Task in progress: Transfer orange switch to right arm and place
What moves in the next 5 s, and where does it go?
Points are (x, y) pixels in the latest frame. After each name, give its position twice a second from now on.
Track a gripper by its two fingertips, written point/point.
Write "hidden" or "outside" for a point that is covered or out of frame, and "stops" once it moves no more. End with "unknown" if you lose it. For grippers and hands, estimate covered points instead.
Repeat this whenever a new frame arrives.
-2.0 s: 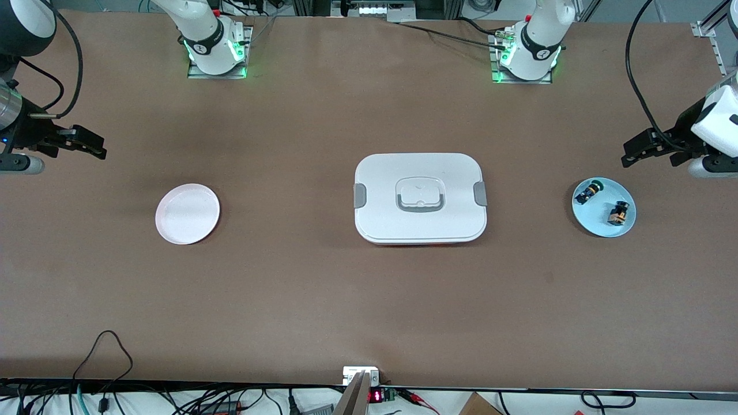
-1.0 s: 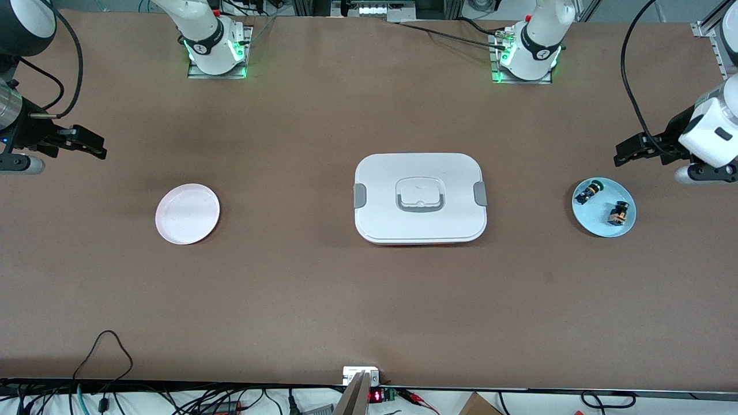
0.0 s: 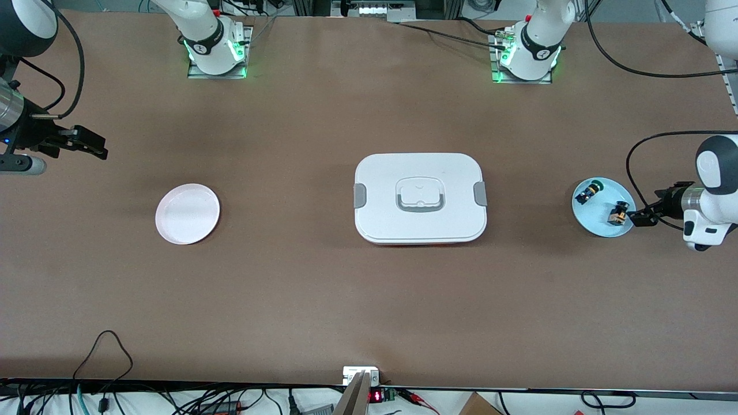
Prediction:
orange switch: (618, 213) (618, 213) (618, 213) (618, 213) (618, 213) (618, 213) (618, 213) (619, 215) (590, 219) (554, 223) (493, 214)
robot's left gripper: (629, 214)/(655, 195) (631, 226)/(655, 207) (619, 230)/(640, 211) (612, 226)/(632, 207) (613, 226)/(632, 207) (611, 225)/(628, 205) (611, 225)/(627, 207) (611, 223)/(628, 210) (617, 224)/(639, 214) (545, 231)/(571, 231) (475, 218)/(502, 227)
robot's right gripper: (61, 154)/(105, 156) (62, 154)/(105, 156) (63, 155)/(107, 156) (68, 157)/(111, 157) (70, 157)/(113, 158) (70, 157)/(113, 157) (71, 158)/(114, 157) (73, 158)/(117, 157) (74, 158)/(118, 157) (138, 165)/(173, 159) (206, 168)/(228, 160)

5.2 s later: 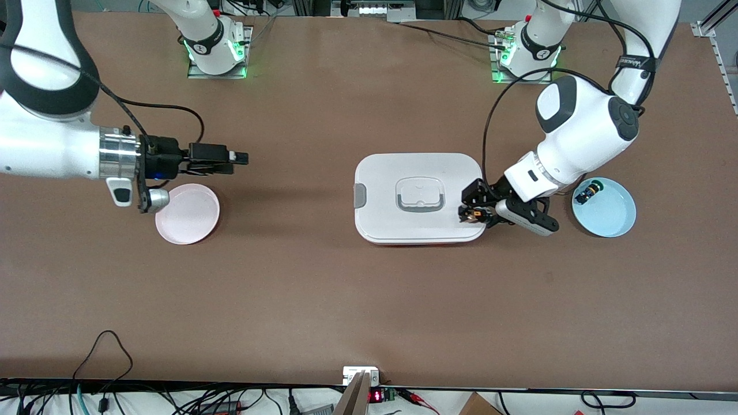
orange switch: (469, 211) (426, 198) (388, 185) (360, 176) (345, 171) stops
robot's left gripper: (459, 212)/(484, 224) (419, 190)/(435, 217) (376, 167)/(386, 203) (350, 156)/(359, 195) (337, 153)/(345, 192) stops
robot's right gripper: (234, 169)/(248, 160) (282, 177)/(279, 170) (308, 173)/(302, 177) (329, 163)/(320, 171) (338, 157)/(328, 164) (338, 157)/(326, 164) (346, 151)/(333, 157) (348, 164)/(336, 172) (350, 169)/(337, 177) (352, 172)/(347, 173) (352, 172)/(347, 173)

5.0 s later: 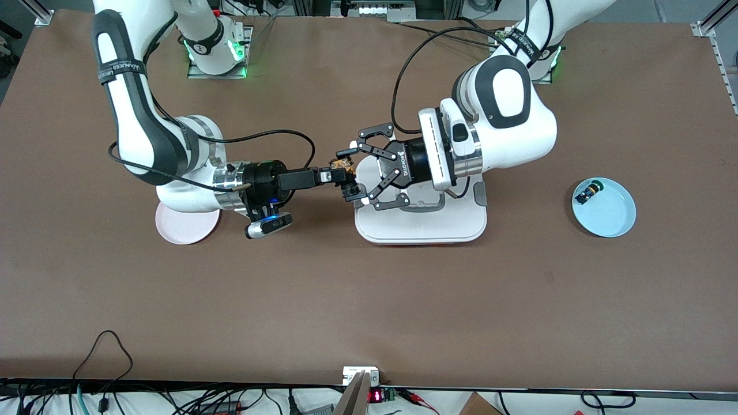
orange switch: (345, 175) (338, 184) (305, 196) (268, 195) (222, 203) (174, 214) (182, 213) (190, 211) stops
robot's left gripper: (337, 158)/(345, 198) (361, 163)/(373, 214) (474, 210)/(490, 260) (560, 235)/(583, 276) (599, 234)/(623, 267) (623, 228)/(652, 247) (639, 198)/(677, 202) (642, 163)/(685, 157) (644, 156)/(688, 148) stops
robot's right gripper: (352, 172)/(347, 173) (352, 176)/(347, 176) (308, 198)/(306, 195) (268, 195)/(272, 188) (218, 198)/(223, 188) (171, 220)/(174, 208) (183, 222)/(185, 211) (187, 218)/(188, 208) (185, 221)/(187, 202) (167, 226)/(182, 196) (158, 210)/(187, 190)

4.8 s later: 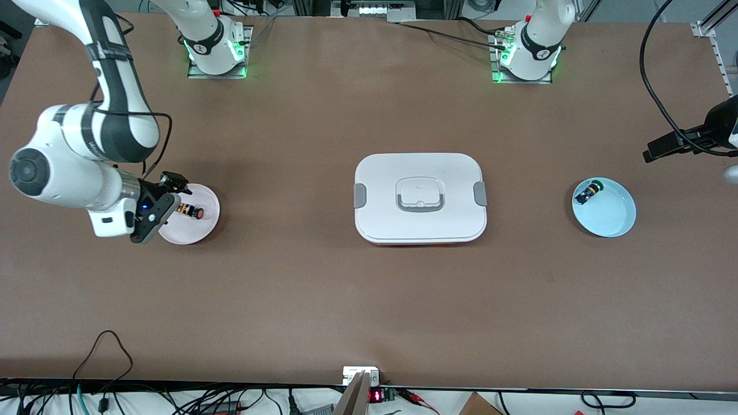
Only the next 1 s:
robot's right gripper: (165, 221)/(187, 193) (148, 194)/(181, 181) (97, 165)/(141, 161)

